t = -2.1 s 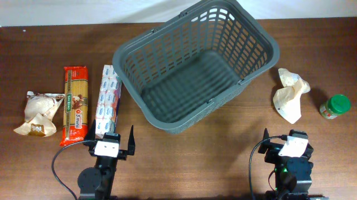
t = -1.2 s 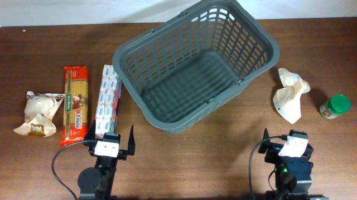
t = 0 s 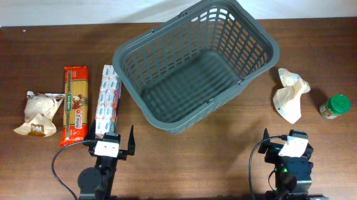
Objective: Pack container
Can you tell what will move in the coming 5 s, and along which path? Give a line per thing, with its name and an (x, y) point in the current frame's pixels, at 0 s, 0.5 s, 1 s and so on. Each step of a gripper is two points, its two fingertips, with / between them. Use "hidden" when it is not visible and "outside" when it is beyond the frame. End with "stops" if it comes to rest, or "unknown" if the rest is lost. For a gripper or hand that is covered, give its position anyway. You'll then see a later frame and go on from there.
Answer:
grey plastic basket: (196, 66) (196, 66) (196, 66) (196, 66) (196, 66) (196, 66) (196, 65) (196, 65) (195, 61) (201, 57) (205, 55)
robot's left gripper: (99, 122)/(130, 126) (109, 122)/(138, 129) (100, 115)/(134, 125) (83, 56)/(124, 69) (116, 77)/(116, 77) (163, 130)/(163, 130) (182, 136)/(182, 136) (189, 132)/(189, 132) (182, 128)/(182, 128) (176, 119)/(176, 119) (161, 105)/(161, 105)
robot's right gripper: (268, 131)/(298, 136) (264, 130)/(293, 133) (256, 129)/(288, 121) (265, 110)/(300, 97) (274, 71)/(278, 70) (265, 58)/(265, 58) (259, 56)/(259, 56) (256, 57)/(256, 57) (257, 63)/(257, 63) (256, 74)/(256, 74) (256, 74)/(256, 74)

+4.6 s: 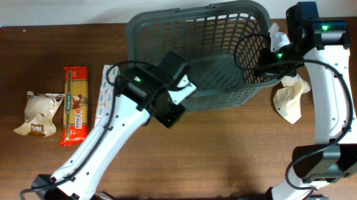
grey plastic basket: (202, 56) (206, 55) (208, 54) (208, 54) (199, 54) (191, 53) stops
robot's left gripper: (171, 115)/(171, 115) (161, 105)/(161, 105) (115, 90)/(116, 90) (92, 86)/(110, 89) (81, 85)/(112, 90) (63, 87)/(98, 89) (68, 87)/(100, 87) (86, 89)/(113, 92) (99, 100)/(120, 101) (110, 102)/(111, 102) (77, 34)/(80, 34)
robot's right gripper: (256, 74)/(256, 74) (256, 73)/(256, 73) (296, 34)/(296, 34) (298, 55)/(298, 55) (271, 54)/(271, 54) (285, 60)/(285, 60) (323, 67)/(340, 83) (324, 65)/(345, 87) stops

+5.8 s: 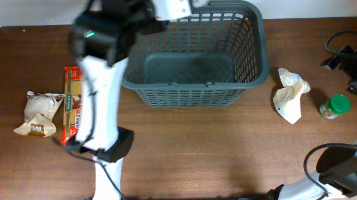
multipack of pocket tissues: hidden (177, 48) (184, 58) stops
red spaghetti packet: (75, 106) (75, 106) (75, 106) (75, 106) (75, 106) (76, 105) (77, 104) (81, 101) (75, 73) (99, 30) (184, 22)
robot's left gripper: outside/(167, 1) (181, 48)/(181, 50) (173, 22)/(186, 48) (39, 10)/(87, 18) (42, 68)/(74, 63) (65, 102)/(90, 96) (69, 104)/(93, 99) (84, 99)/(85, 99) (75, 74)/(76, 73) outside/(93, 1) (184, 26)/(184, 28)

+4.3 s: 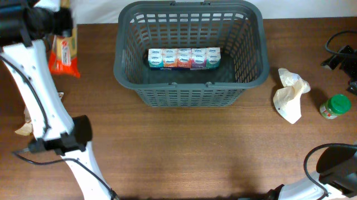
red spaghetti packet: (65, 33) (150, 25) (182, 45) (180, 76) stops
beige rice bag with brown label: (40, 114) (40, 114) (40, 114) (40, 114) (40, 114) (40, 114) (40, 114) (40, 113) (39, 107) (35, 86) (121, 52)
robot's left gripper: (65, 24)/(66, 24) (155, 10)/(156, 11) (189, 62)/(189, 63) (175, 52)/(181, 78) (74, 20)/(111, 37) (25, 82)/(59, 78) (23, 123)/(51, 112) (33, 132)/(58, 120) (46, 123)/(47, 123) (43, 99)/(43, 99) (70, 9)/(70, 9)

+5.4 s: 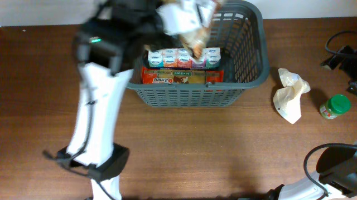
beige rice bag with brown label: (191, 25) (213, 72) (211, 77) stops
robot's left gripper: (177, 20)/(177, 20) (204, 68)/(204, 69) (192, 31)/(205, 58) (44, 10)/(89, 18) (47, 59)/(80, 55) (50, 62)/(82, 58) stops
robot's right gripper: (324, 65)/(345, 87) (324, 65)/(345, 87) (324, 65)/(345, 87) (324, 65)/(345, 87) (331, 55)/(354, 76) (337, 69)/outside (332, 86)/(355, 104) (328, 97)/(350, 115) (323, 99)/(344, 116) (324, 99)/(342, 114) (324, 101)/(340, 114)

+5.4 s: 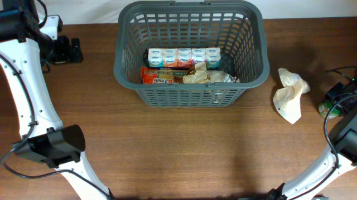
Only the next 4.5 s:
jar with green lid: (333, 107) (312, 84) (269, 21) (214, 46) (214, 54) (214, 62) stops
crumpled cream pouch: (291, 96) (291, 96) (291, 96) (291, 96) (291, 96) (291, 96) (290, 96) (289, 97) (298, 82) (336, 19)
robot's right gripper: (325, 104)/(336, 114) (312, 86)/(321, 96) (245, 17)/(262, 13) (206, 52)/(219, 49) (206, 57)/(225, 53) outside (312, 65)/(332, 79) (284, 91)/(301, 103) (291, 95)/(291, 95) outside

